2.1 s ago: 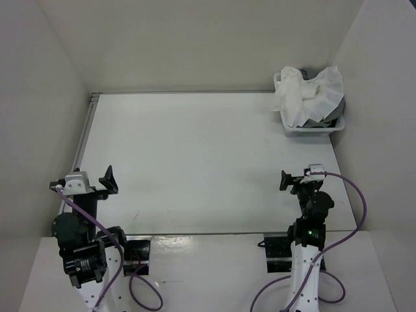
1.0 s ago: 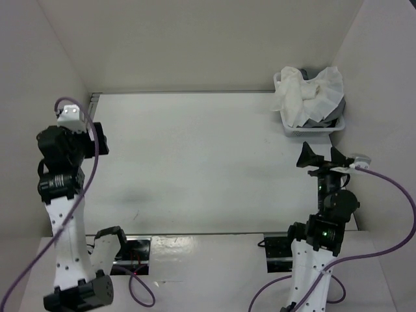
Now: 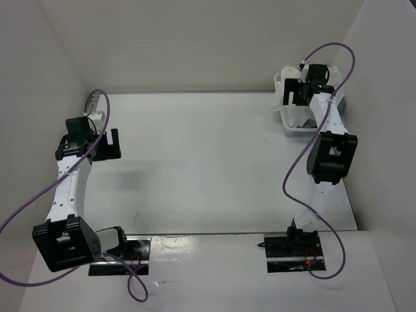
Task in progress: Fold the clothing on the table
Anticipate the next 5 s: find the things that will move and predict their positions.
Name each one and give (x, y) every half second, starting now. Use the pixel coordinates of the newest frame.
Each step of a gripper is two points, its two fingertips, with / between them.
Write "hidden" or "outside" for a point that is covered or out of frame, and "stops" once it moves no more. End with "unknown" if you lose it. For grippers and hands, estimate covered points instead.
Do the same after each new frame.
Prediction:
white pleated skirt: (308, 96) (308, 97) (306, 94) (296, 83) (251, 99) (234, 147) (229, 161) stops
robot's right gripper: (285, 102)/(305, 103) (294, 106)/(313, 108) (299, 107)/(299, 107) (295, 50)/(295, 50) (249, 88)/(268, 74) (232, 141)/(244, 123) (191, 159)/(201, 143) (173, 148)/(183, 137) (167, 146)/(175, 137) (169, 149)/(178, 141) (173, 147)/(178, 142)

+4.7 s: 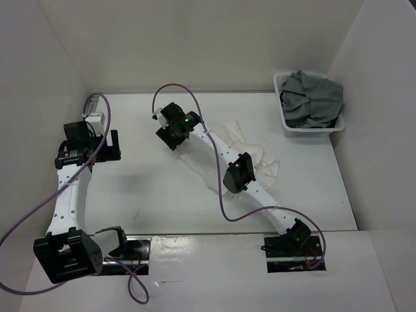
white pleated skirt: (229, 161) (229, 161) (229, 161) (228, 161) (221, 156) (197, 132) (253, 148) (228, 160) (202, 172) (203, 180) (204, 187)
robot's right gripper: (170, 149)/(179, 140) (173, 146)/(178, 142) (174, 146)/(178, 142) (175, 146)/(175, 146) (174, 128)/(174, 128) (227, 82)/(227, 82) (243, 80)/(243, 80) (174, 115)/(174, 115) (195, 96)/(195, 96) (239, 150)/(239, 150) (181, 138)/(181, 138)

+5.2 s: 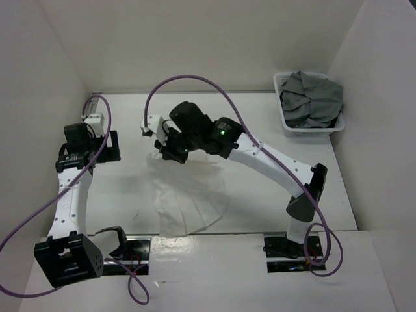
white pleated skirt: (188, 190) (182, 185) (215, 193) (217, 189) (219, 185) (221, 182) (222, 180) (223, 178) (222, 178) (215, 164) (198, 124)
robot's left gripper: (96, 154)/(119, 152) (96, 152)/(119, 151) (106, 151)/(128, 152) (140, 165)/(155, 168) (153, 167)/(163, 167) (161, 168)/(166, 167) (167, 169)/(171, 166) (169, 162)/(173, 159) (170, 157)/(172, 156) (168, 145)/(168, 145) (145, 88)/(145, 88)
robot's right gripper: (164, 156)/(164, 156) (192, 128)/(192, 128) (216, 156)/(216, 156) (220, 148)/(220, 148) (223, 134)/(223, 134) (225, 131)/(225, 131) (228, 129)/(228, 129) (226, 129)/(226, 129) (225, 129)/(225, 129) (228, 126)/(228, 126) (243, 95)/(243, 95)

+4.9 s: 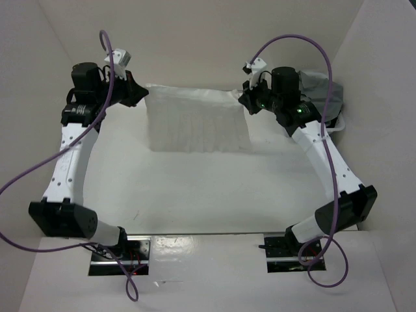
white pleated skirt: (197, 120) (201, 138) (201, 171) (201, 181) (199, 177) (198, 172) (197, 169) stops
robot's left gripper: (147, 91)/(147, 91) (142, 112)/(142, 112) (137, 147)/(137, 147) (148, 146)/(148, 146) (156, 127)/(156, 127) (134, 108)/(153, 116) (105, 116)/(130, 120) (106, 147)/(129, 148) stops
robot's right gripper: (241, 99)/(241, 99) (244, 105)/(244, 105) (254, 139)/(254, 139) (242, 141)/(242, 141) (233, 125)/(233, 125) (237, 119)/(254, 109) (209, 159)/(222, 142) (190, 160)/(203, 146) (187, 150)/(203, 141) (193, 145)/(210, 139) (196, 145)/(214, 139)

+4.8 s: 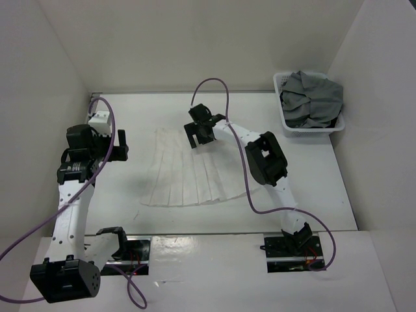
robot's left gripper: (104, 146)/(127, 147) (104, 146)/(127, 147) (104, 146)/(127, 147) (107, 145)/(130, 146) (139, 132)/(153, 132) (153, 123)/(164, 124) (139, 117)/(155, 118) (108, 70)/(131, 72) (101, 72)/(127, 77) (123, 100)/(137, 104) (131, 115)/(141, 112)
robot's right gripper: (196, 145)/(213, 139) (197, 146)/(215, 140) (201, 143)/(219, 139) (203, 141)/(221, 133) (237, 124)/(256, 117) (236, 134)/(250, 128) (235, 136)/(249, 130) (235, 135)/(251, 127) stops

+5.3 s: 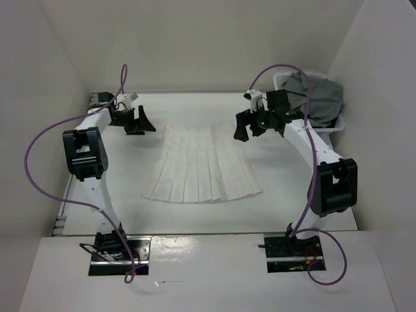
robot's left gripper: (146, 133)/(156, 130) (160, 125)/(170, 126) (162, 125)/(169, 125) (167, 128)/(173, 129) (166, 129)/(169, 129) (167, 129)/(168, 129) (166, 130)/(166, 130) (166, 130)/(166, 130) (167, 130)/(167, 130) stops
robot's right gripper: (235, 136)/(250, 128) (234, 139)/(248, 131) (234, 139)/(248, 131) (233, 139)/(247, 132) (233, 140)/(247, 132) (231, 137)/(245, 130) (229, 141)/(241, 136) (231, 126)/(242, 122) (229, 126)/(238, 123) (229, 126)/(234, 125) (228, 125)/(232, 124)

